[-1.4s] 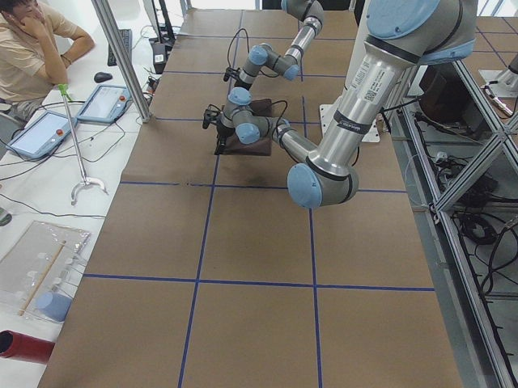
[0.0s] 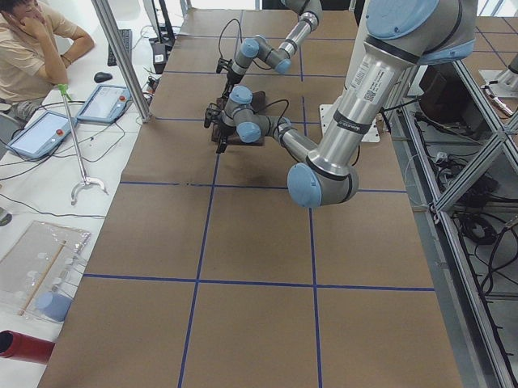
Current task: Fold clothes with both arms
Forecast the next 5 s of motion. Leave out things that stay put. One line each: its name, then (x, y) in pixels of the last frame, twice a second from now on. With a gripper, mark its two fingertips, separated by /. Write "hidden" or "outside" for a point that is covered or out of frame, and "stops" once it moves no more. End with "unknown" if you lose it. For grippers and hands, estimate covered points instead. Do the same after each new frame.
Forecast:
robot's left gripper: (218, 153)/(220, 138) (219, 149)/(220, 134) (221, 149)/(223, 134) (222, 159)/(224, 141) (212, 199)/(217, 179) (206, 244)/(213, 222) (235, 293)/(239, 264) (253, 299)/(255, 268) (244, 298)/(248, 267) stops
robot's right gripper: (224, 99)/(224, 97) (219, 88)/(220, 79) (222, 65)/(222, 56) (227, 44)/(226, 36) (243, 21)/(239, 13) (256, 15)/(254, 8) (259, 14)/(258, 7) stops

